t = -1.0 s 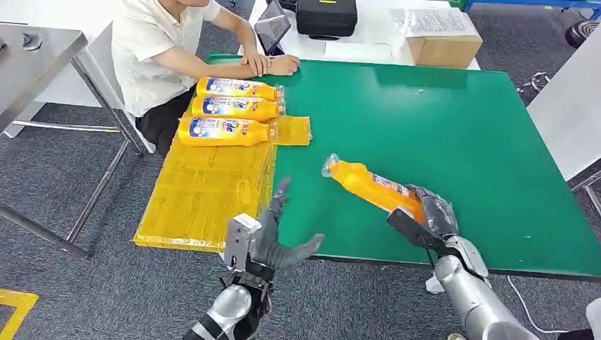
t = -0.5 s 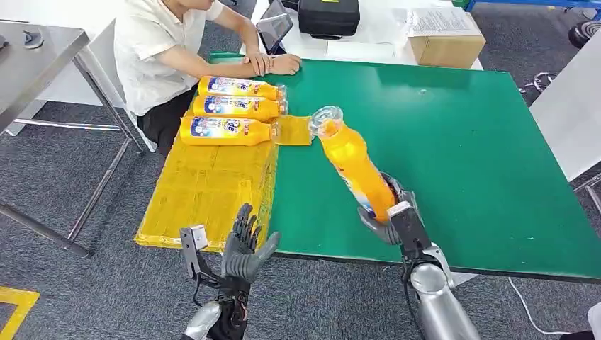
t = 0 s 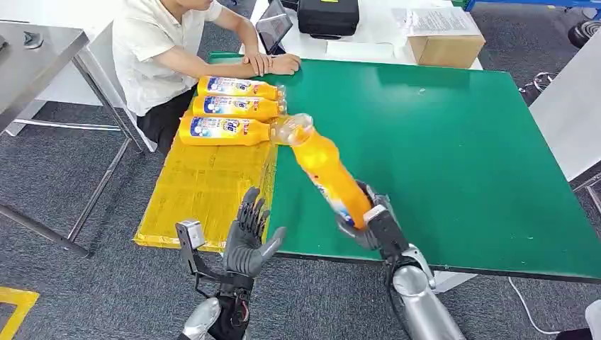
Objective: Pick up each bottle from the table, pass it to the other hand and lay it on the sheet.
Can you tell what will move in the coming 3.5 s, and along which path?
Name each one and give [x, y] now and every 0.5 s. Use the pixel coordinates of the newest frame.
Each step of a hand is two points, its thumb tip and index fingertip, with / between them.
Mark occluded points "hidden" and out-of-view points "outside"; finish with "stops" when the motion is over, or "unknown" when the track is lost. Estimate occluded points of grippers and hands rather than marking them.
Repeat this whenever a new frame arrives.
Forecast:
orange juice bottle: [328, 176] [284, 202] [266, 211] [232, 202] [178, 188] [191, 188] [225, 195] [225, 196]
left robot hand: [283, 229]/[254, 189] [283, 220]/[260, 179] [281, 214]/[265, 174] [253, 201]/[233, 172] [207, 182]/[176, 170] [208, 186]/[194, 171] [228, 199]/[237, 174] [228, 201]/[239, 176]
right robot hand: [338, 219]/[360, 183] [304, 242]/[317, 201] [290, 251]/[300, 207] [312, 244]/[339, 197] [350, 235]/[402, 182] [380, 221]/[451, 174] [393, 209]/[474, 172] [389, 206]/[471, 170]
human hand on the left: [243, 61]/[256, 74] [241, 54]/[253, 63] [223, 25]/[226, 31] [211, 8]/[206, 11] [208, 9]/[202, 8] [203, 31]/[195, 32] [200, 53]/[191, 56] [201, 53]/[193, 55]

